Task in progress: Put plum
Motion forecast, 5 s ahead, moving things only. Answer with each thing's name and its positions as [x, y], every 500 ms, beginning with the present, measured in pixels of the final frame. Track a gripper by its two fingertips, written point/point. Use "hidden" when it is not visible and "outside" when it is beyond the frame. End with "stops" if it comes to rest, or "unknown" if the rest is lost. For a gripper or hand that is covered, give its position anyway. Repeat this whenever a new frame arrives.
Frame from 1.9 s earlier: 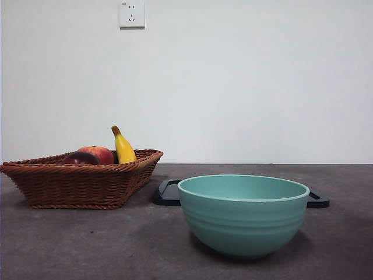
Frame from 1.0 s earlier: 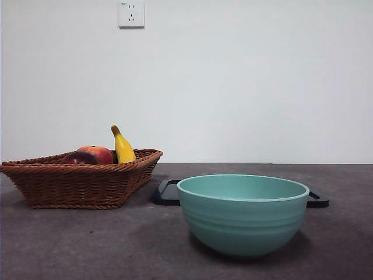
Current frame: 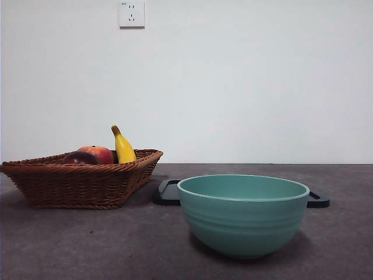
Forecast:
dark purple plum: [80, 170] [80, 170] [80, 170] [80, 170] [80, 170] [80, 170] [78, 170] [78, 170] [110, 91] [193, 116] [235, 186]
left gripper: outside outside outside [20, 57]/[61, 29] [55, 92]/[96, 78] [63, 157]/[101, 151] [66, 171]/[103, 168] [69, 174]/[98, 171] [97, 94]/[122, 86] [178, 120]/[206, 108] [224, 190]/[253, 187]

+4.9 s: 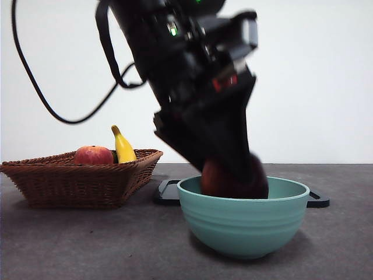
dark purple plum: [235, 182] [236, 203] [239, 208] [240, 208] [240, 208] [240, 208] [240, 207] [239, 197] [227, 130] [228, 162] [228, 171]
teal bowl: [243, 215] [243, 215] [243, 215] [243, 215] [243, 215] [243, 215] [243, 214] [243, 205] [227, 135] [228, 166] [228, 175]
left gripper: [223, 185]/[251, 182] [227, 206]/[261, 207] [221, 109]/[258, 97] [118, 19]/[148, 12] [54, 61]/[61, 0] [54, 58]/[58, 0] stops
right gripper: outside outside outside outside outside [304, 124]/[345, 151] [271, 191]/[295, 194] [271, 192]/[279, 194] [254, 130]/[259, 132] [251, 162]/[256, 163] [245, 167]/[265, 174]

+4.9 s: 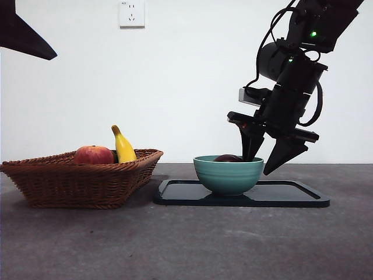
left gripper: [54, 58]/[58, 0] [55, 57]/[59, 0] [55, 57]/[59, 0] [55, 57]/[59, 0] [68, 47]/[75, 0] [132, 15]/[148, 0] [192, 76]/[220, 59] [214, 133]/[245, 127] [219, 157]/[248, 155] [219, 170]/[246, 169] [222, 170]/[245, 169]

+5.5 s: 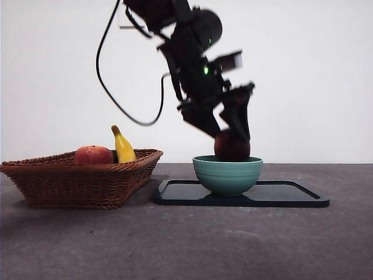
dark purple plum: [232, 145] [173, 4] hidden [83, 103] [82, 156] [86, 170] stops
left gripper: [225, 143]/[248, 140] [163, 3]/[188, 0] outside [73, 100]/[102, 95] [75, 154]/[101, 152] [73, 169]/[105, 168] [70, 123]/[105, 115] [51, 48]/[77, 31] [27, 20]/[46, 0] [21, 19]/[39, 0] [23, 18]/[40, 0]
right gripper: outside outside outside outside outside outside outside outside outside [316, 19]/[346, 43] [260, 99]/[286, 110]

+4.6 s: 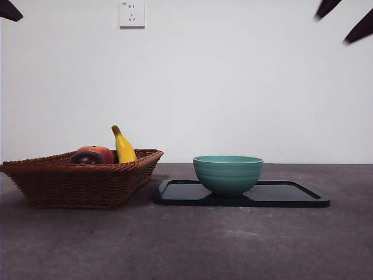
teal bowl: [228, 175] [228, 175] [228, 175] [233, 131] [234, 86] [236, 169] [239, 208] [239, 212] stops
right gripper: [316, 19]/[346, 43] [252, 112]/[277, 121] [250, 159]/[260, 163] [257, 127]/[262, 129] [265, 79]/[272, 82] [264, 156]/[272, 157] [266, 194]/[274, 195] [281, 125]/[302, 134] [310, 47]/[338, 66] [357, 4]/[371, 27] [360, 12]/[367, 20]

